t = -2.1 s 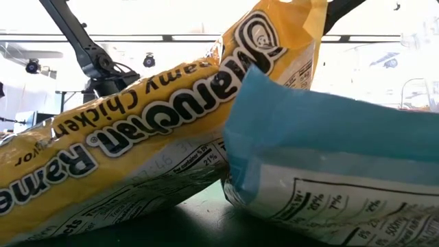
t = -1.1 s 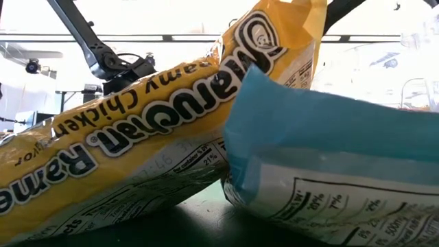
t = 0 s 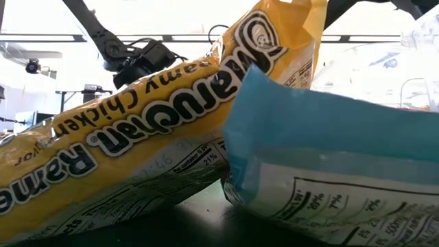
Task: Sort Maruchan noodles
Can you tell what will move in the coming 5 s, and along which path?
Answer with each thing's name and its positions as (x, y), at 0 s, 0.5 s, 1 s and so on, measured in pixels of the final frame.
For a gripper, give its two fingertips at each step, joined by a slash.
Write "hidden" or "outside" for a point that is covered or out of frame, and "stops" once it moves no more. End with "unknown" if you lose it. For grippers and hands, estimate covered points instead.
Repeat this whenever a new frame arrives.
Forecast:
robot's left gripper: (199, 122)/(199, 122) (209, 113)/(209, 113) (187, 123)/(187, 123) (179, 152)/(179, 152) (169, 168)/(169, 168) (169, 169)/(169, 169) (170, 168)/(170, 168) (180, 161)/(180, 161) (188, 139)/(188, 139) (189, 116)/(189, 116) (198, 112)/(198, 112)
robot's right gripper: (219, 120)/(221, 127) (214, 119)/(215, 125) (221, 128)/(223, 135) (221, 134)/(225, 140) (220, 129)/(225, 137) (214, 148)/(218, 156) (204, 145)/(204, 154) (203, 149)/(204, 155) (213, 151)/(214, 156) (231, 129)/(234, 133) (260, 98)/(265, 102)

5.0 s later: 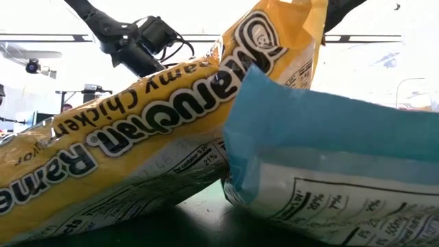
robot's left gripper: (198, 112)/(198, 112) (198, 111)/(198, 111) (195, 113)/(195, 113) (194, 113)/(194, 113) (194, 113)/(194, 113) (194, 113)/(194, 113) (181, 124)/(181, 124) (147, 140)/(147, 140) (122, 107)/(122, 107) (37, 93)/(37, 93) outside
robot's right gripper: (260, 98)/(265, 102) (281, 86)/(286, 91) (322, 91)/(329, 94) (332, 113)/(337, 114) (339, 126)/(343, 126) (346, 124)/(349, 121) (328, 107)/(335, 105) (277, 78)/(281, 87) (275, 76)/(277, 86) (273, 77)/(272, 85) (273, 84)/(272, 91)

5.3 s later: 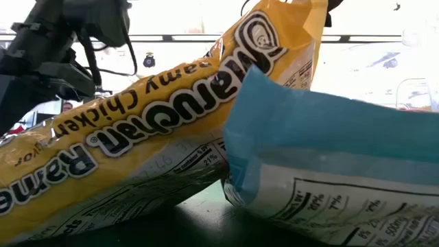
robot's left gripper: outside (93, 156)/(93, 156) (199, 146)/(199, 146) (195, 129)/(195, 129) (206, 110)/(206, 110) (211, 93)/(211, 93) (208, 97)/(212, 90) (188, 138)/(195, 129) (188, 151)/(195, 145) (183, 161)/(191, 155) (184, 159)/(192, 153)
robot's right gripper: (274, 84)/(272, 91) (275, 84)/(274, 92) (275, 84)/(275, 92) (282, 86)/(281, 94) (271, 93)/(271, 101) (262, 99)/(263, 106) (259, 100)/(260, 107) (246, 93)/(250, 102) (235, 91)/(240, 100) (237, 111)/(245, 120) (233, 119)/(244, 129)

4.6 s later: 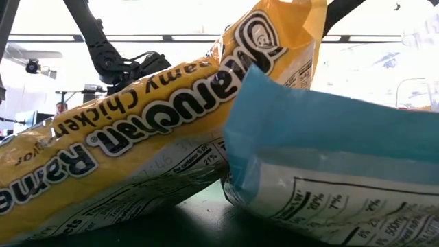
robot's left gripper: (183, 161)/(190, 155) (184, 160)/(192, 154) (189, 162)/(196, 157) (191, 161)/(198, 155) (191, 160)/(199, 155) (198, 144)/(204, 138) (187, 130)/(193, 124) (185, 138)/(190, 133) (191, 133)/(196, 127) (208, 119)/(212, 110) (230, 135)/(236, 125)
robot's right gripper: (236, 112)/(245, 121) (232, 120)/(243, 130) (229, 125)/(240, 136) (220, 141)/(231, 153) (214, 145)/(222, 156) (217, 146)/(220, 150) (225, 130)/(227, 133) (240, 91)/(242, 95) (254, 96)/(256, 100) (252, 102)/(257, 110) (257, 105)/(261, 112)

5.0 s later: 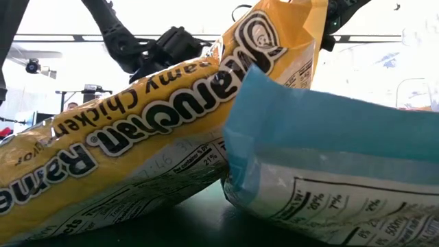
robot's left gripper: (230, 135)/(236, 125) (239, 154)/(246, 145) (232, 150)/(239, 145) (226, 139)/(231, 134) (225, 142)/(230, 136) (216, 157)/(222, 153) (198, 167)/(204, 165) (195, 170)/(199, 169) (193, 173)/(196, 172) (193, 173)/(197, 172) (197, 172)/(200, 171)
robot's right gripper: (257, 105)/(261, 112) (258, 106)/(262, 113) (259, 112)/(263, 117) (250, 94)/(254, 101) (251, 122)/(254, 125) (249, 140)/(255, 144) (246, 145)/(255, 150) (237, 142)/(245, 150) (232, 138)/(241, 147) (226, 141)/(235, 149) (222, 143)/(231, 151)

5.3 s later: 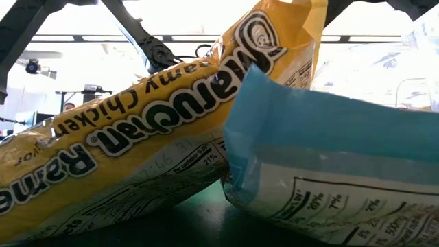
robot's left gripper: (200, 170)/(203, 169) (198, 161)/(201, 160) (193, 132)/(196, 131) (187, 139)/(190, 137) (187, 139)/(190, 137) (186, 139)/(189, 137) (195, 141)/(198, 139) (195, 154)/(198, 153) (191, 166)/(194, 165) (192, 167)/(195, 166) (195, 166)/(197, 165)
robot's right gripper: (222, 146)/(230, 154) (222, 147)/(228, 152) (223, 148)/(229, 154) (224, 148)/(230, 154) (222, 137)/(227, 142) (229, 132)/(230, 134) (230, 139)/(230, 139) (235, 147)/(236, 148) (230, 139)/(237, 148) (223, 139)/(232, 147) (221, 145)/(230, 153)

